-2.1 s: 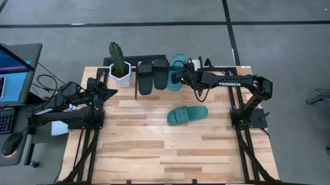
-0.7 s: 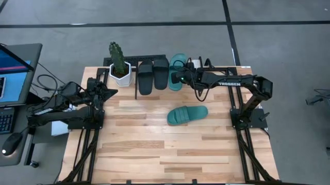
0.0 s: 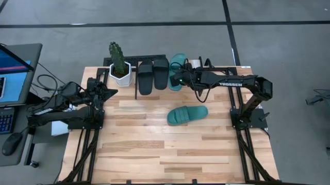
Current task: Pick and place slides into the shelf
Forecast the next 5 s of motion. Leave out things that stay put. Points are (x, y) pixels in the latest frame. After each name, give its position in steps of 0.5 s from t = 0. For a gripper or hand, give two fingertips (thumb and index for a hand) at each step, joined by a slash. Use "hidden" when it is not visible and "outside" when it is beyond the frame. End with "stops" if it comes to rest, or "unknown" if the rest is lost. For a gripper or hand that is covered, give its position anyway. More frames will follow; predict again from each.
teal slide sandal: (187, 115) (187, 115) (187, 115) (187, 115) (185, 116) (181, 118) (176, 120) (174, 122) stops
robot's right gripper: (178, 73)/(185, 71) (190, 96)/(197, 91) (197, 120)/(205, 114) (204, 120)/(212, 117) (201, 114)/(207, 111) (185, 116)/(189, 114) (169, 124)/(172, 122) (169, 139)/(170, 135) (184, 139)/(185, 134) stops

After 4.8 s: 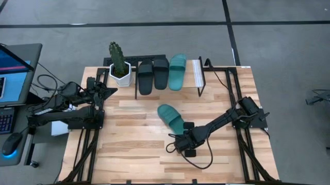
teal slide sandal: (174, 122) (174, 121) (175, 121) (179, 128) (185, 135) (181, 131) (174, 122) (172, 97) (177, 70) (184, 61) (196, 58)
robot's right gripper: (187, 141)/(186, 137) (185, 140)/(185, 136) (185, 138)/(185, 138) (186, 148)/(186, 148) (191, 155)/(191, 155) (187, 155)/(187, 155) (182, 147)/(182, 147) (177, 122)/(177, 122) (180, 95)/(180, 95) (184, 83)/(184, 83) (194, 76)/(194, 76)

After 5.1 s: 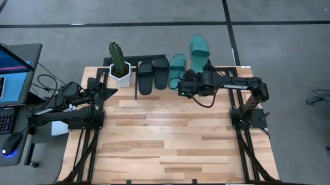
teal slide sandal: (199, 58) (199, 60) (196, 61) (193, 66) stops
robot's right gripper: (196, 77)/(196, 77) (200, 80)/(200, 80) (193, 77)/(193, 77) (191, 81)/(191, 81) (190, 84)/(190, 84) (190, 85)/(190, 85) (191, 86)/(191, 86) (190, 87)/(191, 86) (188, 90)/(191, 85) (189, 84)/(192, 79) (199, 61)/(199, 61)

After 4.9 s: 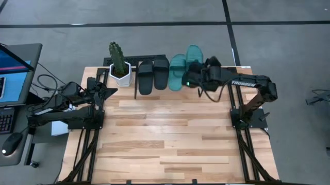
hand on the right: outside outside outside (213, 181)/(217, 173) (211, 181)/(214, 173) (207, 180)/(210, 173) (203, 179)/(206, 172) (213, 182)/(217, 177) outside outside outside
robot's left gripper: (118, 89)/(118, 89) (118, 89)/(118, 89) (117, 86)/(117, 86) (117, 85)/(117, 85) (114, 81)/(114, 81) (113, 80)/(113, 80) (114, 81)/(114, 81) (114, 81)/(114, 81) (114, 81)/(114, 81) (116, 83)/(116, 83) (117, 85)/(117, 85)
robot's right gripper: (198, 65)/(198, 65) (198, 52)/(198, 52) (190, 50)/(190, 50) (192, 54)/(192, 54) (193, 48)/(193, 48) (190, 57)/(190, 57) (187, 61)/(187, 61) (189, 45)/(189, 45) (191, 38)/(191, 38) (188, 63)/(188, 63) (189, 92)/(189, 92)

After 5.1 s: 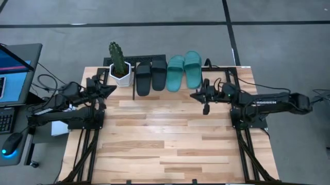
robot's left gripper: (118, 86)/(118, 86) (118, 86)/(118, 86) (125, 106)/(125, 106) (129, 101)/(129, 101) (130, 103)/(130, 103) stops
robot's right gripper: (189, 96)/(189, 96) (190, 108)/(190, 108) (195, 112)/(195, 112) (196, 118)/(196, 118) (196, 116)/(196, 116) stops

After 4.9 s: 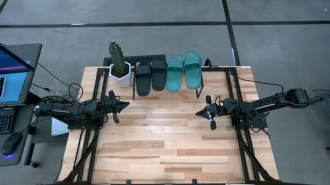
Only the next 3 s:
hand on the left: outside (1, 146)/(5, 149) (2, 141)/(7, 138) (5, 140)/(12, 137) (7, 140)/(16, 137) stops

